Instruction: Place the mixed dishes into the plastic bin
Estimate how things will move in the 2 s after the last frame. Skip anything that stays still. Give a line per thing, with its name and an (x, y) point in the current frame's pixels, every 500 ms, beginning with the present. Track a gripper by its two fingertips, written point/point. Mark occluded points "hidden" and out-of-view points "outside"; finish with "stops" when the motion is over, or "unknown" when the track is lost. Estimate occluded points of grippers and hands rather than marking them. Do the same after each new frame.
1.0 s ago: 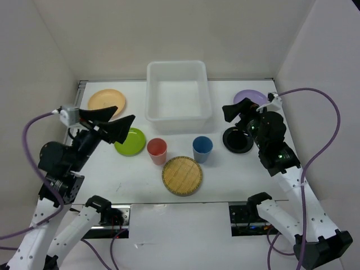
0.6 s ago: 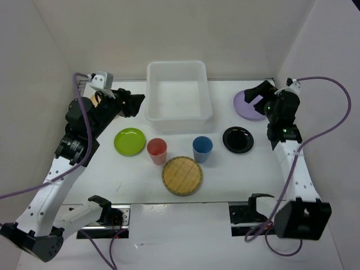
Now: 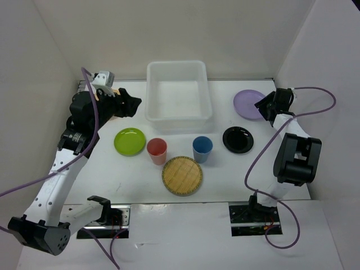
purple plate: (251, 105) (251, 105) (250, 103) (242, 98) (206, 73)
robot's left gripper: (126, 97)/(140, 99) (120, 97)/(135, 99) (115, 98)/(132, 99) (110, 99)/(127, 99) (112, 101)/(129, 102)
robot's right gripper: (256, 105)/(261, 112) (256, 112)/(260, 120) (259, 116)/(259, 117) (258, 114)/(258, 114) (238, 74)/(238, 74)

